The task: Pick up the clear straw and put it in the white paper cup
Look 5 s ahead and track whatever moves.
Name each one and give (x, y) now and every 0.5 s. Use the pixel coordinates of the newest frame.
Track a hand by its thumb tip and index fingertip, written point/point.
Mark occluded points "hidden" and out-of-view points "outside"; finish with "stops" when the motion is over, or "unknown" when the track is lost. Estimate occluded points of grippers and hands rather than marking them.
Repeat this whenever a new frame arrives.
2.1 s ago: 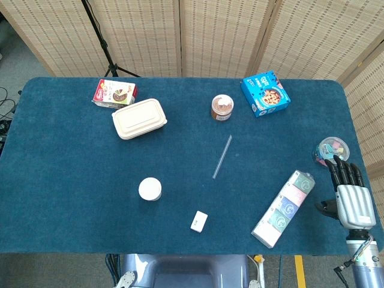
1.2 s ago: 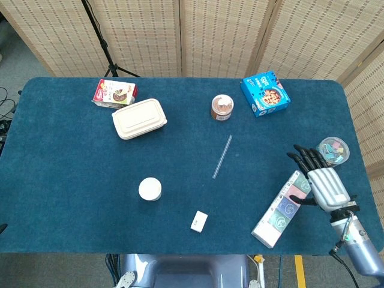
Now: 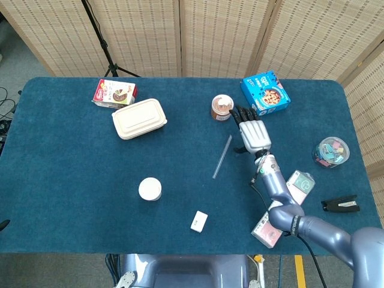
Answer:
clear straw: (222, 157) (222, 157) (222, 157) (222, 157) (222, 157) (223, 157) (228, 161) (233, 167) (235, 169) stops
right robot hand: (235, 150)/(230, 111) (228, 136)/(226, 96) (217, 147)/(209, 111) (220, 145)/(212, 128) (224, 146)/(216, 132) (232, 148)/(223, 133) (239, 155)/(231, 139) (246, 164)/(237, 147) (251, 169)/(240, 149) (240, 180)/(225, 162) (235, 180)/(220, 165)

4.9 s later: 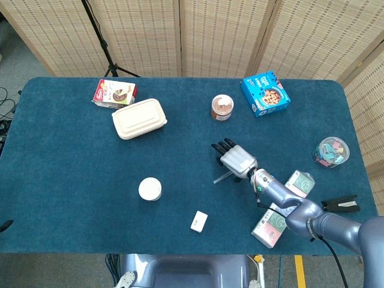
clear straw: (235, 170) (235, 170) (235, 170) (235, 170) (235, 170) (237, 168) (234, 168) (211, 175) (173, 175) (150, 173) (147, 175)
right robot hand: (235, 180)/(220, 164) (234, 181)/(221, 166) (234, 179)/(223, 166) (233, 177)/(224, 168) (232, 176)/(226, 169) (234, 174)/(229, 168) (227, 175)/(226, 169) (204, 178)/(204, 171) (166, 176)/(168, 170) (147, 176)/(149, 169) (142, 177)/(145, 171)
left robot hand: (13, 220)/(0, 226) (12, 221)/(0, 226) (13, 221)/(0, 226) (13, 221)/(0, 226) (13, 221)/(0, 226) (14, 222)/(0, 227) (14, 225)/(0, 230) (10, 229)/(0, 231) (6, 229)/(0, 230) stops

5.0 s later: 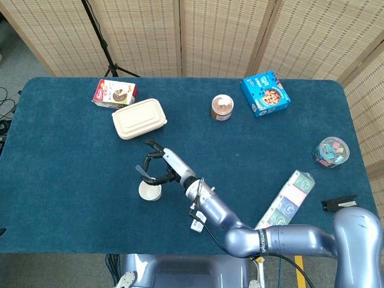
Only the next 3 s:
clear straw: (147, 175) (147, 177) (148, 180) (150, 182) (151, 182) (140, 176) (140, 176)
right robot hand: (142, 177)/(145, 171) (143, 180)/(146, 174) (144, 182)/(148, 177) (147, 186)/(149, 178) (150, 193)/(144, 176) (153, 193)/(145, 155) (211, 175)/(205, 128)

